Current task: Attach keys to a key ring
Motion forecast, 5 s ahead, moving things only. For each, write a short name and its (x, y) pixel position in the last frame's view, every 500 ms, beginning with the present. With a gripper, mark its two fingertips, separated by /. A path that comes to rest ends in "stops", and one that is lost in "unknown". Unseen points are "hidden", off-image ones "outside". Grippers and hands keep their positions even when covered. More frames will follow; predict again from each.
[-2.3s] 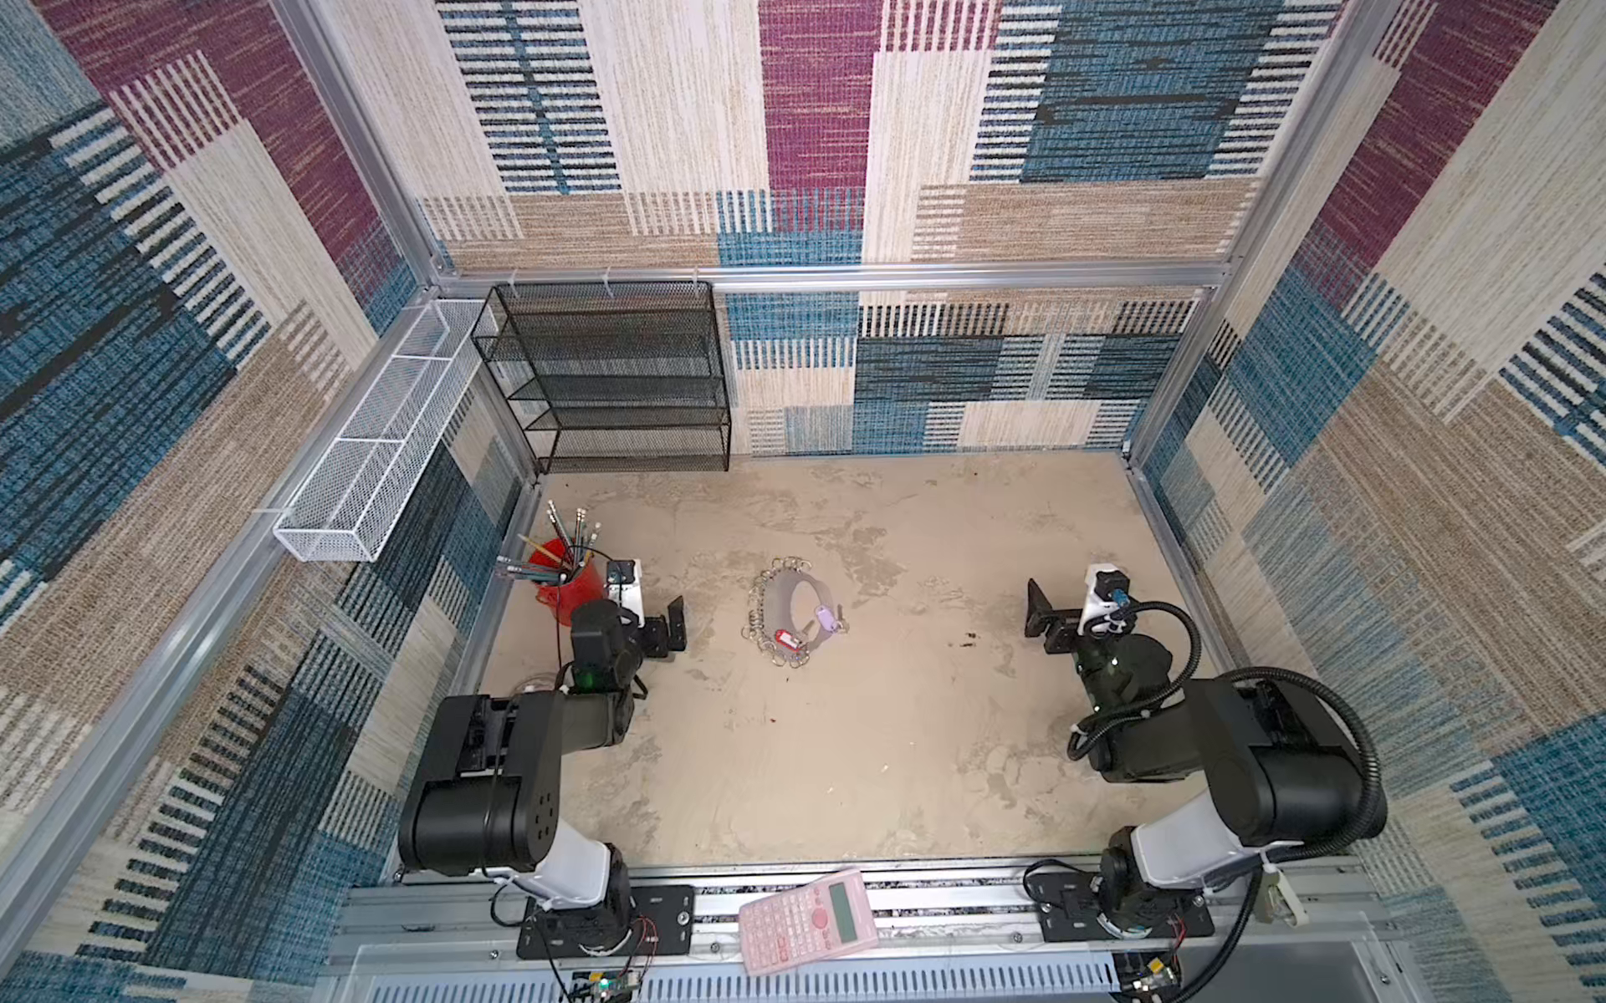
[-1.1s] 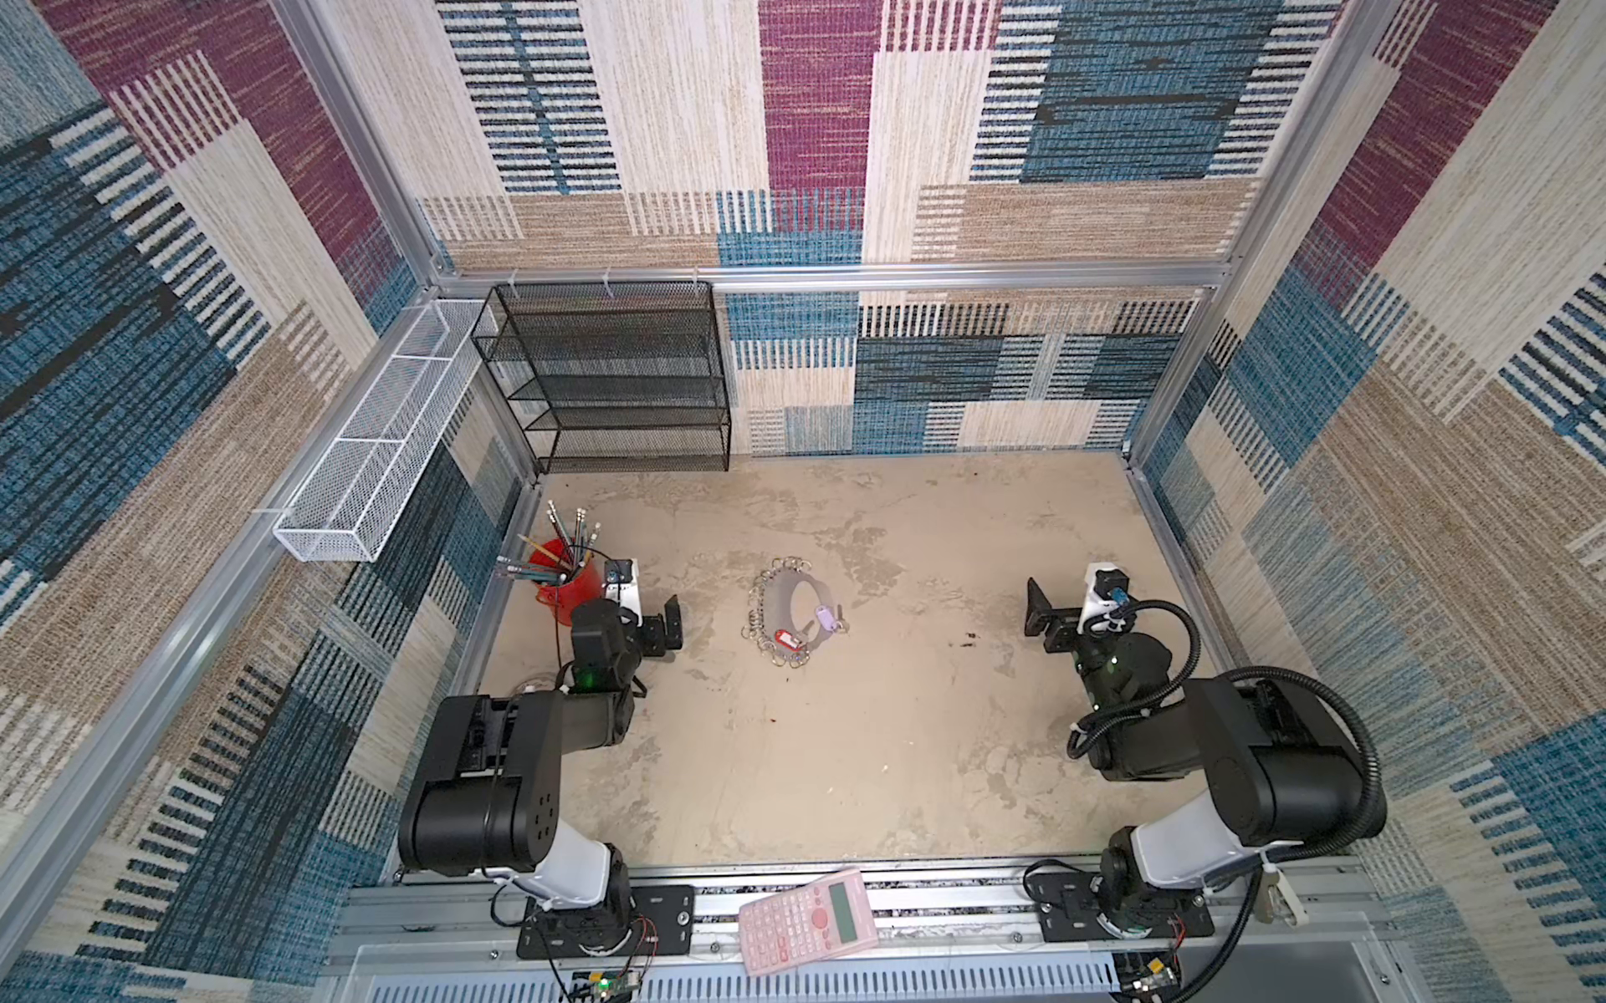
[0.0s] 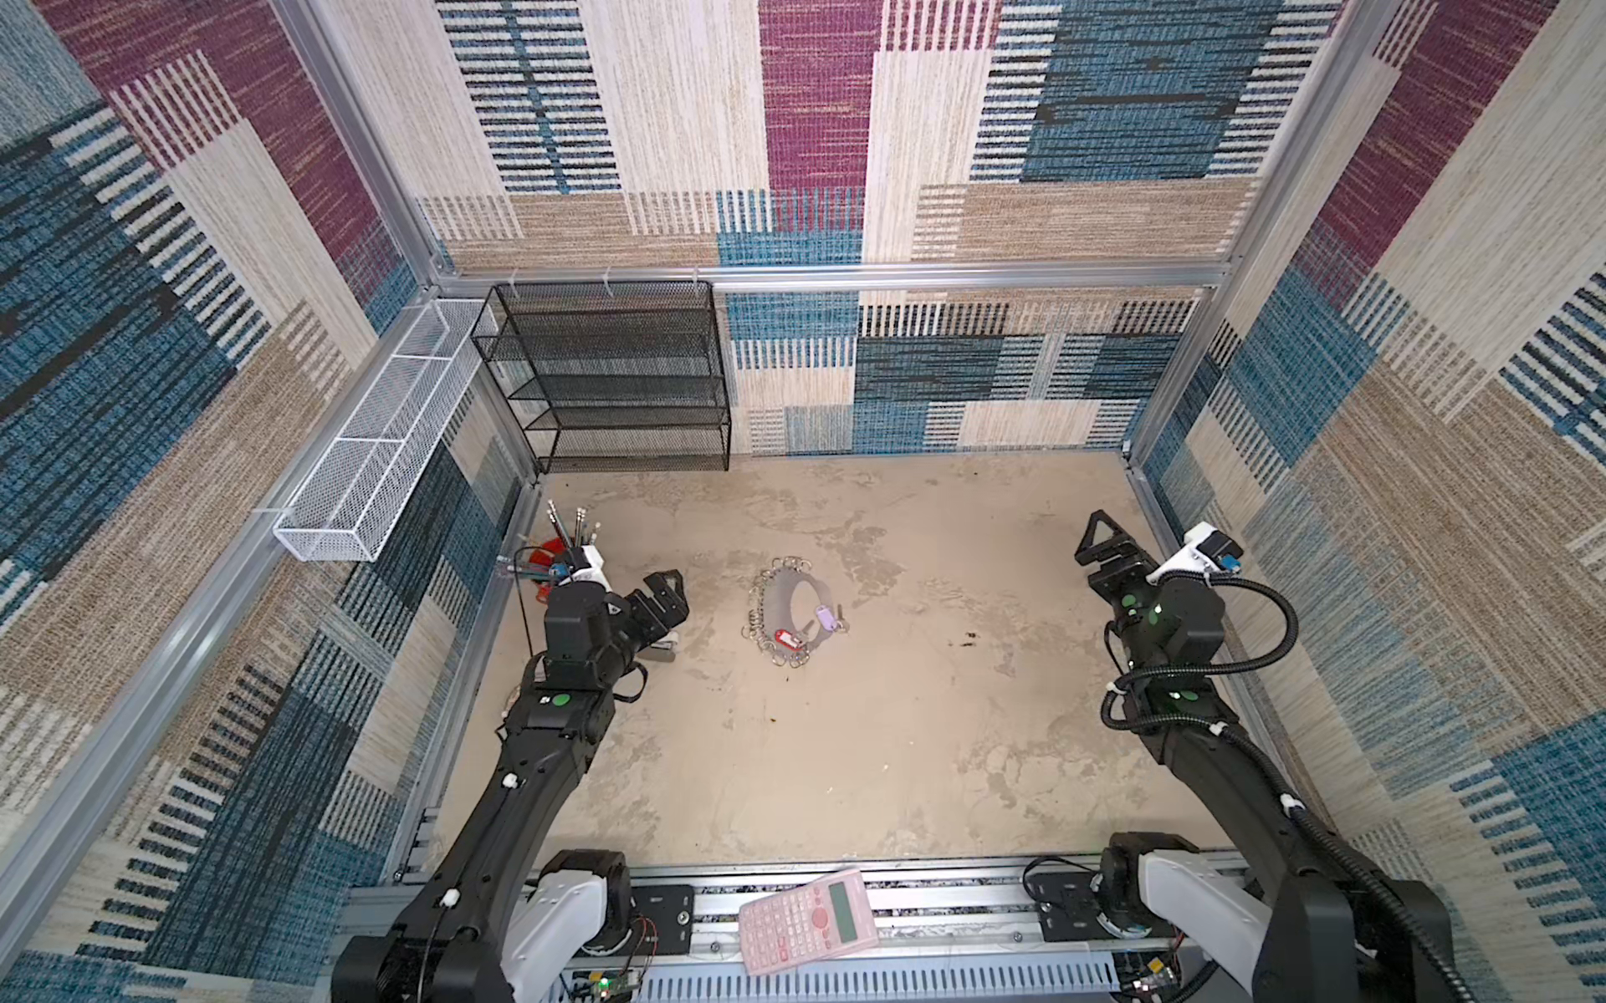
metal ring plate with small key rings: (790, 609) (790, 609) (790, 609) (790, 609) (790, 609) (790, 609) (790, 612) (790, 614) (795, 619) (790, 629) (800, 643)
red-headed key: (788, 639) (788, 639) (788, 639) (788, 639) (788, 639) (788, 639) (787, 642) (785, 644) (783, 649) (773, 664) (784, 671)
purple-headed key: (828, 619) (828, 619) (828, 619) (828, 619) (828, 619) (828, 619) (828, 622) (828, 624) (828, 627) (848, 647) (848, 647)
left gripper: (678, 572)/(685, 602) (783, 612)/(793, 624) (783, 582)/(795, 582) (785, 569)/(806, 569) (795, 562)/(818, 562) (793, 569)/(813, 572) (794, 573)/(810, 575) (795, 577)/(808, 579) (795, 582)/(803, 582) (798, 582)/(806, 582) (816, 594)/(821, 597)
right gripper: (1097, 512)/(1079, 557) (991, 572)/(1004, 614) (964, 582)/(984, 624) (946, 592)/(969, 632) (941, 597)/(966, 634) stops

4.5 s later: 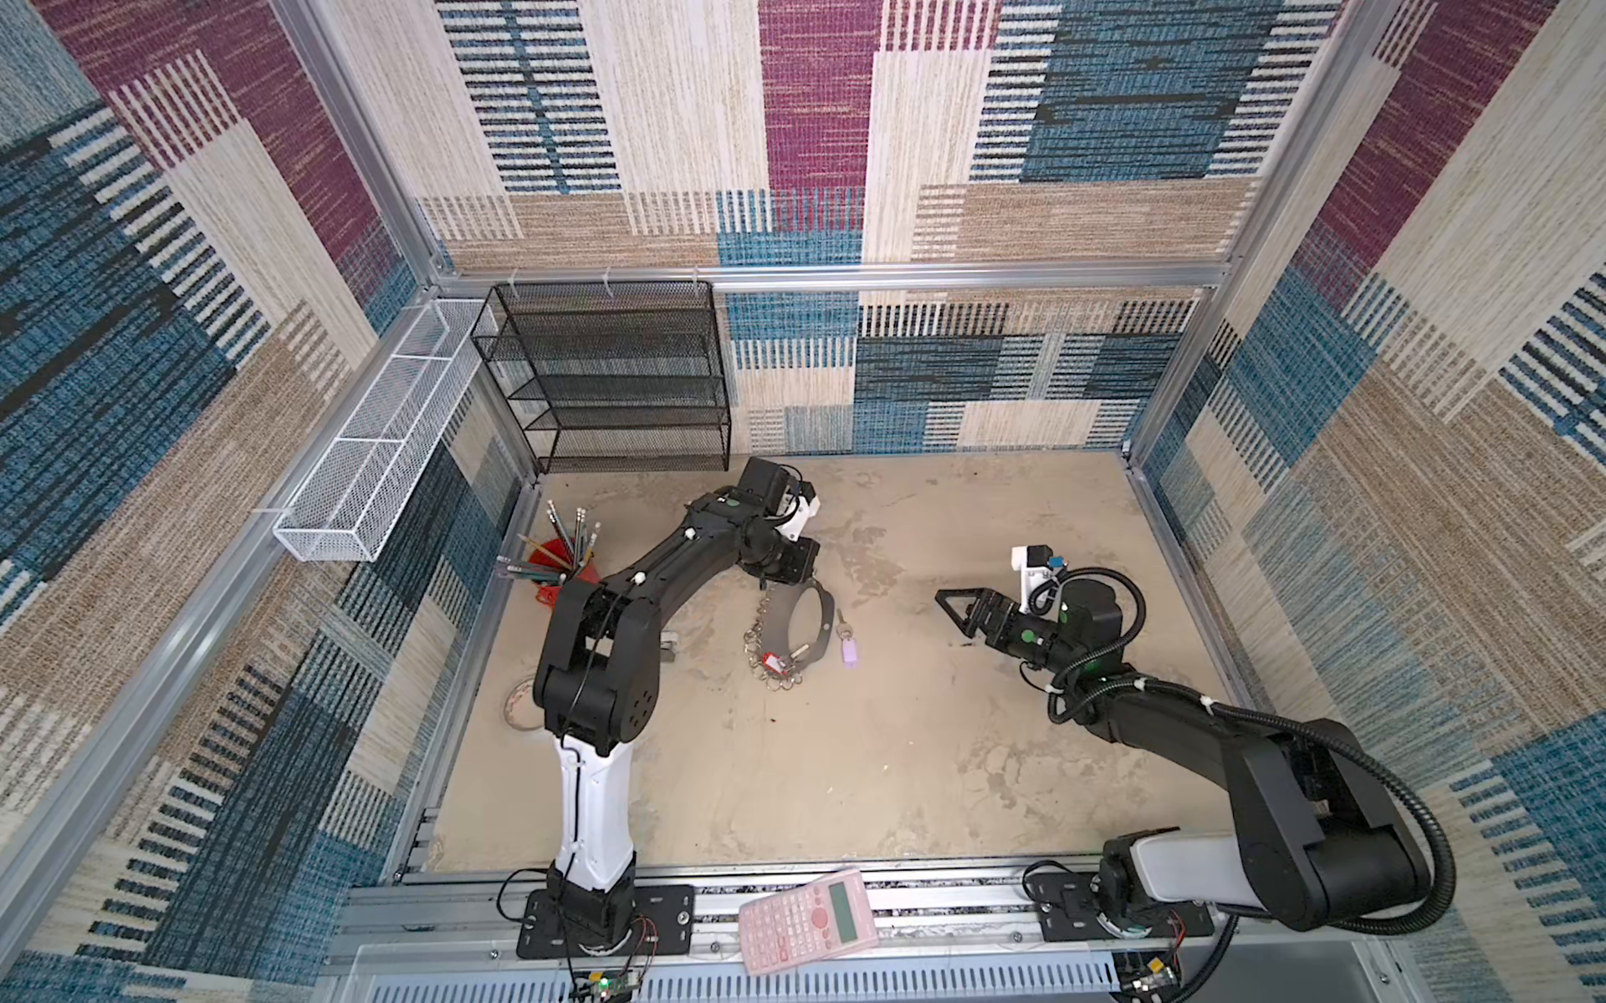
metal ring plate with small key rings: (790, 629) (800, 643) (820, 652) (868, 639) (859, 676) (846, 744) (846, 747) (846, 747) (846, 747) (849, 747) (849, 765)
red-headed key: (773, 664) (784, 671) (815, 681) (893, 691) (898, 696) (927, 751) (911, 780) (911, 780) (911, 780) (912, 780) (928, 796)
left gripper: (798, 582)/(806, 582) (816, 594)/(821, 597) (834, 602)/(836, 607) (850, 594)/(850, 599) (862, 588)/(862, 593) (858, 601)/(859, 608) (845, 650)/(846, 662) (824, 701)/(821, 719) (810, 740)/(801, 764) stops
right gripper: (936, 592)/(966, 632) (930, 590)/(963, 632) (929, 586)/(955, 623) (939, 571)/(927, 586) (933, 560)/(921, 580) (926, 574)/(930, 602) (915, 607)/(946, 646) (907, 625)/(941, 663) (901, 639)/(937, 678) stops

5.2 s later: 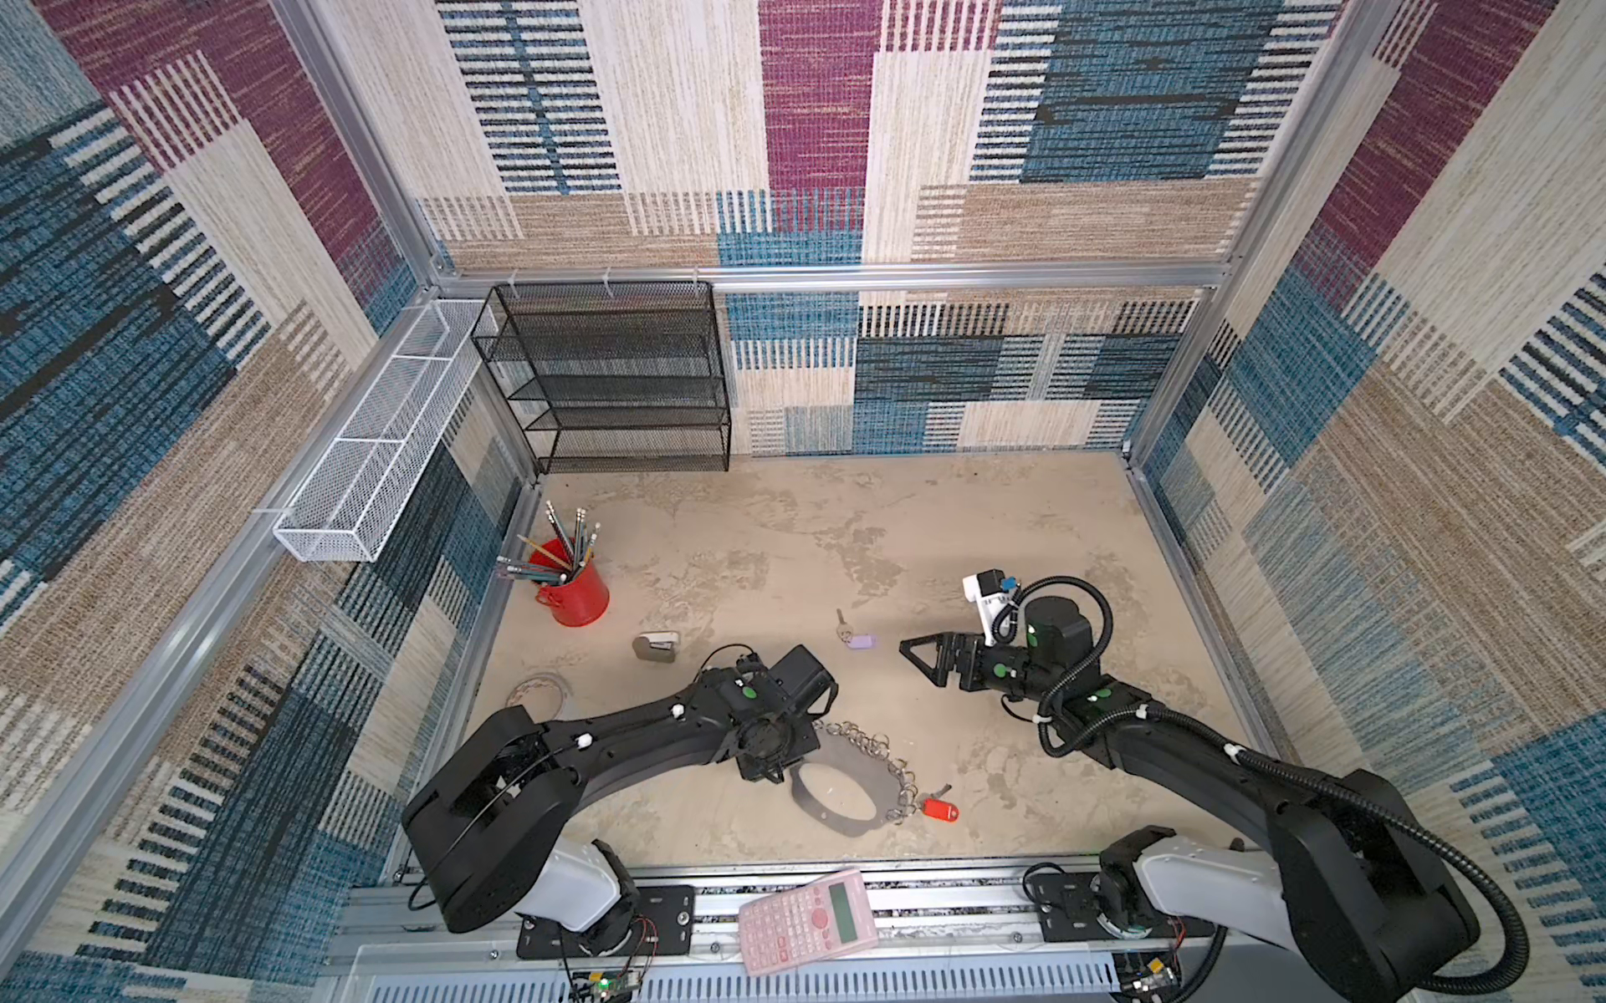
metal ring plate with small key rings: (848, 777) (854, 710) (868, 644) (868, 627) (872, 628) (879, 642) (879, 641) (881, 650) stops
red-headed key: (939, 807) (916, 791) (871, 727) (865, 686) (862, 686) (861, 714) (866, 681) (858, 688) (866, 694) stops
left gripper: (813, 745)/(808, 752) (824, 676)/(818, 681) (858, 602)/(858, 609) (862, 587)/(862, 593) (867, 588)/(867, 593) (872, 597)/(872, 602) stops
right gripper: (901, 644)/(939, 685) (897, 619)/(930, 662) (896, 589)/(928, 637) (926, 570)/(916, 603) (934, 559)/(910, 584) (927, 555)/(909, 576) (908, 571)/(893, 594) (897, 573)/(884, 600) (902, 561)/(888, 586) (897, 582)/(886, 605) (898, 588)/(889, 618)

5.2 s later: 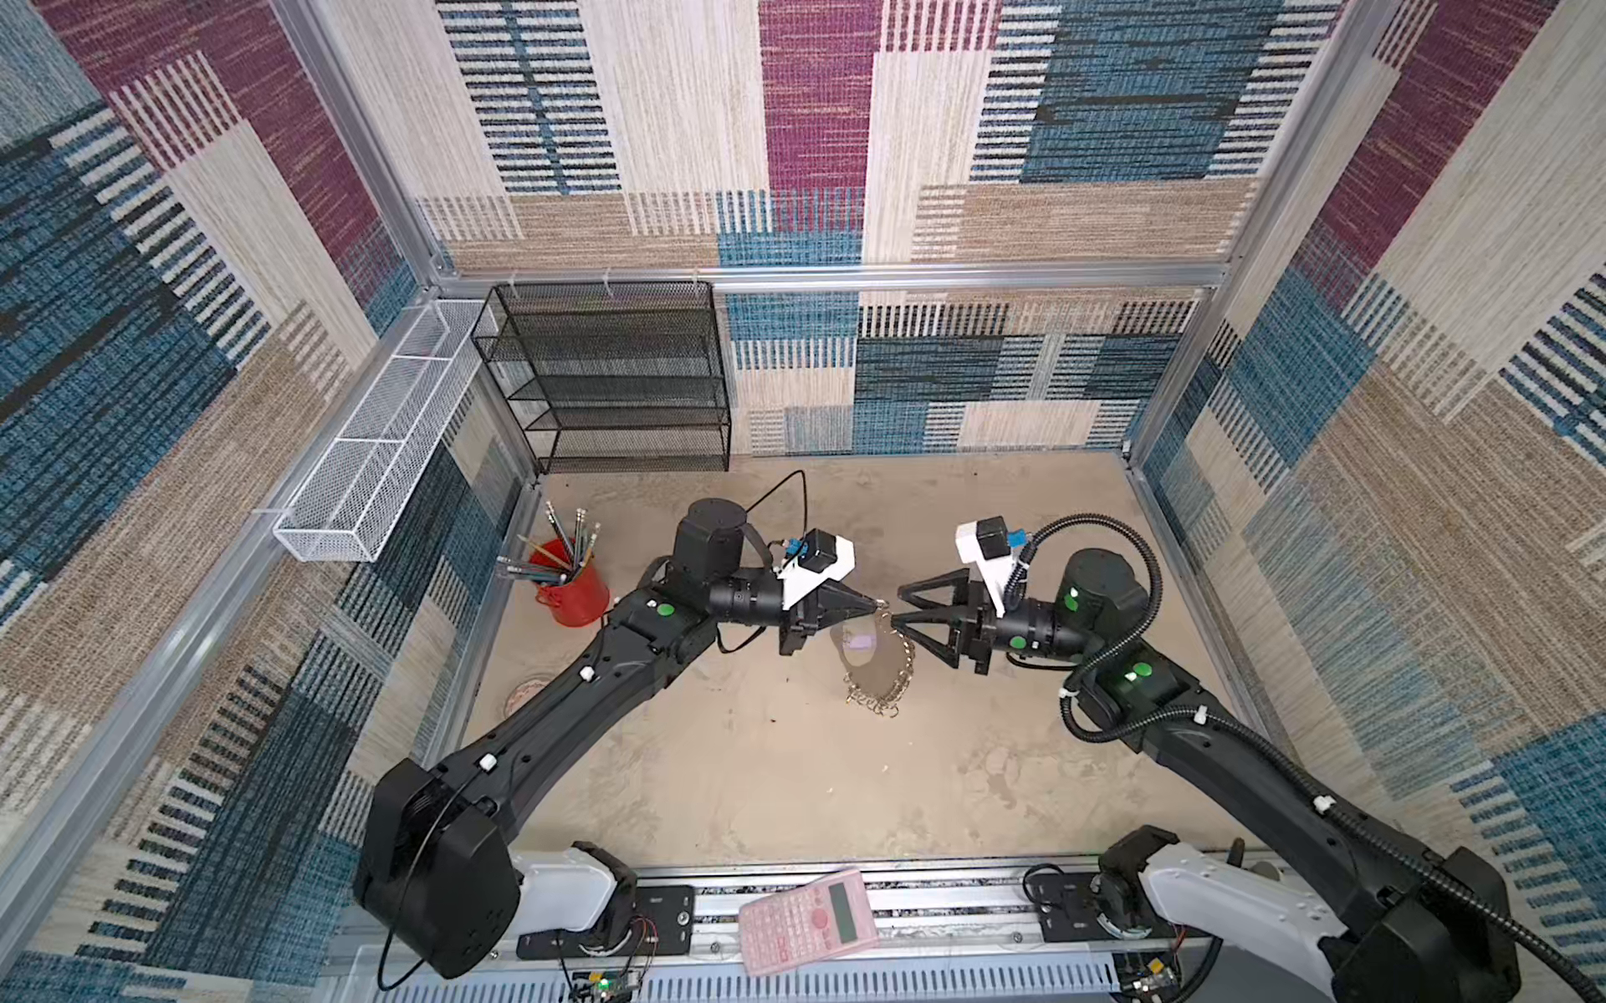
metal ring plate with small key rings: (873, 657) (880, 655) (878, 657) (874, 661) (879, 654) (885, 642) (882, 621) (885, 637) (890, 664) (894, 663) (879, 635)
red-headed key: (863, 700) (872, 694) (864, 703) (856, 705) (853, 684) (855, 670) (874, 659) (870, 681) (882, 727) (893, 725) (875, 680)
left gripper: (878, 604)/(878, 609) (881, 605)/(881, 610) (881, 607)/(881, 612) (881, 608)/(881, 613) (881, 611)/(881, 616) (869, 606)/(879, 629) (856, 570)/(876, 628) (865, 572)/(882, 615) (878, 584)/(885, 610) (886, 593)/(887, 606) (890, 599)/(890, 606)

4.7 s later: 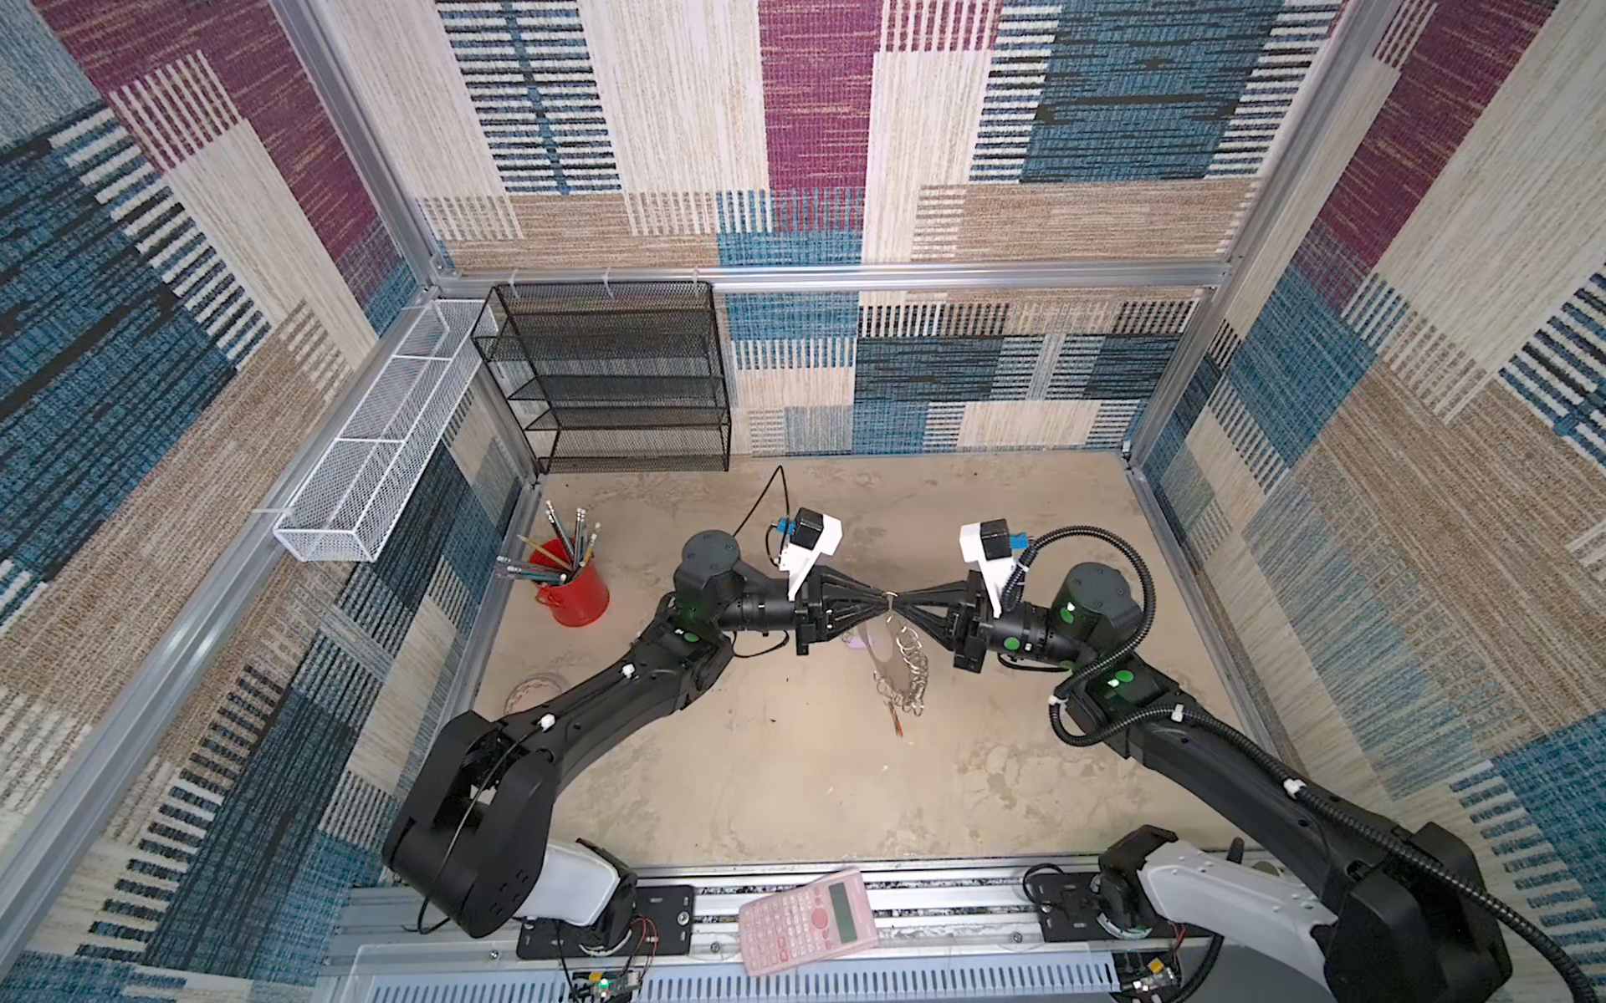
metal ring plate with small key rings: (896, 659) (873, 636) (871, 674) (871, 685) (871, 656) (866, 654) (867, 671) (866, 674) (868, 675) (872, 670) (864, 658)
red-headed key: (896, 720) (872, 683) (885, 750) (871, 764) (873, 692) (881, 657) (876, 690) (872, 689) (874, 656) (878, 697) (862, 698)
left gripper: (888, 597)/(888, 604) (888, 599)/(888, 606) (875, 600)/(875, 605) (872, 614)/(872, 619) (873, 619)/(873, 624) (868, 619)/(870, 633) (867, 614)/(869, 638) (872, 607)/(873, 633) (876, 608)/(876, 627) (877, 613)/(877, 622) (874, 609)/(874, 614)

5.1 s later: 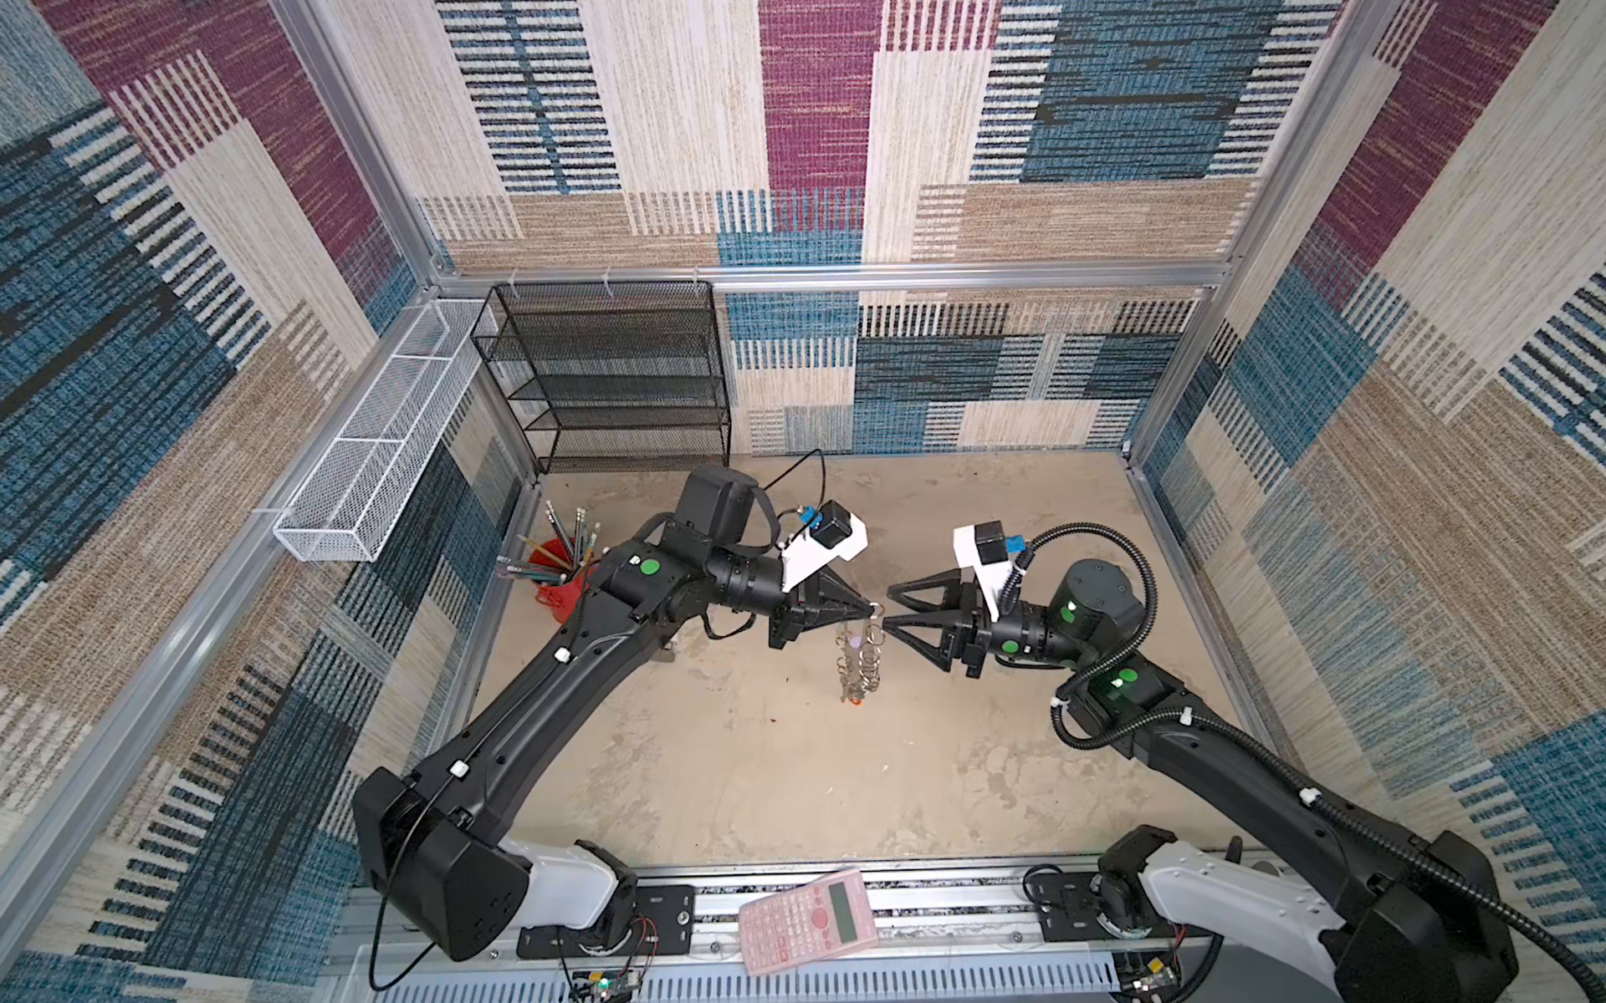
red-headed key: (856, 692) (861, 707) (876, 700) (820, 662) (873, 683) (863, 676) (867, 676) (879, 691) (821, 686) (812, 683) (803, 680)

